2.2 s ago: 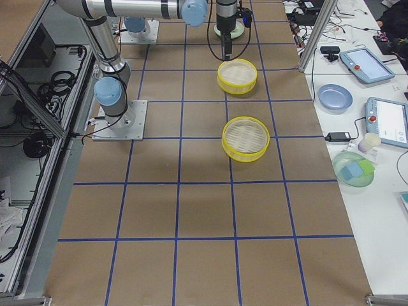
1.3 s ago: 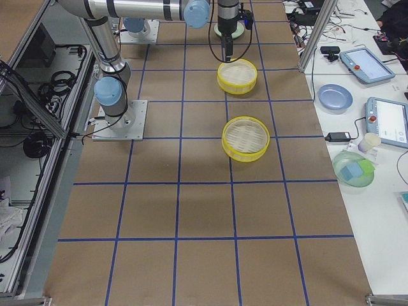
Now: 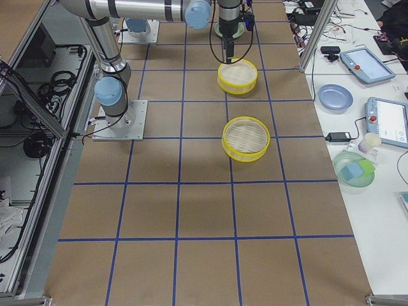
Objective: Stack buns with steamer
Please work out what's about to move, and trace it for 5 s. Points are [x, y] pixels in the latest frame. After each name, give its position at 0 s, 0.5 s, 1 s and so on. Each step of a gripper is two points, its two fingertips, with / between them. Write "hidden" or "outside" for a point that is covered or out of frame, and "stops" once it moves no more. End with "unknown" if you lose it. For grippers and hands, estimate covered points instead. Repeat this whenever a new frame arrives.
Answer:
robot's left gripper: [233, 18]/[234, 26] [233, 24]/[234, 30] [234, 27]/[234, 29] [239, 21]/[239, 22] [246, 20]/[246, 21] [250, 33]/[251, 34] [248, 55]/[248, 55] [240, 62]/[241, 64] [238, 58]/[242, 62] [237, 55]/[242, 60] [239, 46]/[244, 51]
robot's right gripper: [226, 49]/[228, 62] [228, 53]/[229, 66] [229, 56]/[230, 69] [230, 57]/[231, 70] [232, 57]/[233, 71] [233, 60]/[234, 73] [233, 60]/[234, 74] [233, 61]/[234, 74] [235, 66]/[236, 80] [245, 85]/[246, 100] [255, 109]/[257, 124]

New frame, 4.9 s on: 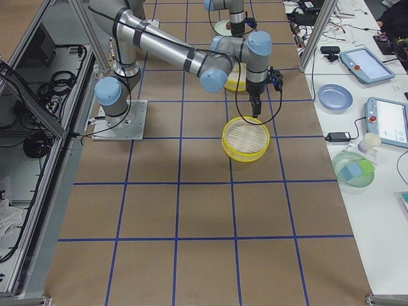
yellow steamer basket: [245, 138] [245, 138] [245, 138] [245, 138] [244, 128] [243, 114] [243, 91] [242, 67] [241, 62] stops
robot's left gripper: [238, 50]/[243, 55] [241, 22]/[246, 29] [238, 10]/[240, 17] [229, 13]/[231, 20] [228, 18]/[232, 25] [230, 22]/[234, 26] [234, 23]/[235, 24] [240, 14]/[241, 15] [242, 9]/[243, 9] [243, 6]/[243, 6] [247, 8]/[247, 9]
robot's right gripper: [252, 102]/[255, 117] [256, 133]/[259, 147] [249, 147]/[252, 161] [248, 154]/[249, 159] [248, 153]/[248, 154] [246, 126]/[246, 127] [245, 87]/[245, 88] [239, 71]/[239, 72] [234, 72]/[233, 73] stops

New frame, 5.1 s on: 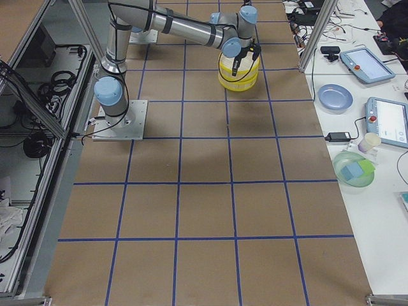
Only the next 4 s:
brown bun: hidden hidden hidden hidden [242, 45] [244, 53] [246, 61] stops
robot's left gripper: [247, 9]/[248, 9] [251, 13]/[251, 13] [253, 18]/[254, 19] [248, 34]/[249, 34] [242, 47]/[244, 47] [239, 45]/[246, 47] [241, 41]/[248, 44] [243, 21]/[249, 26] outside/[239, 5]
robot's right gripper: [234, 75]/[234, 75] [236, 75]/[235, 76] [241, 72]/[239, 78] [240, 58]/[238, 68] [226, 39]/[228, 51] [229, 39]/[231, 51] stops

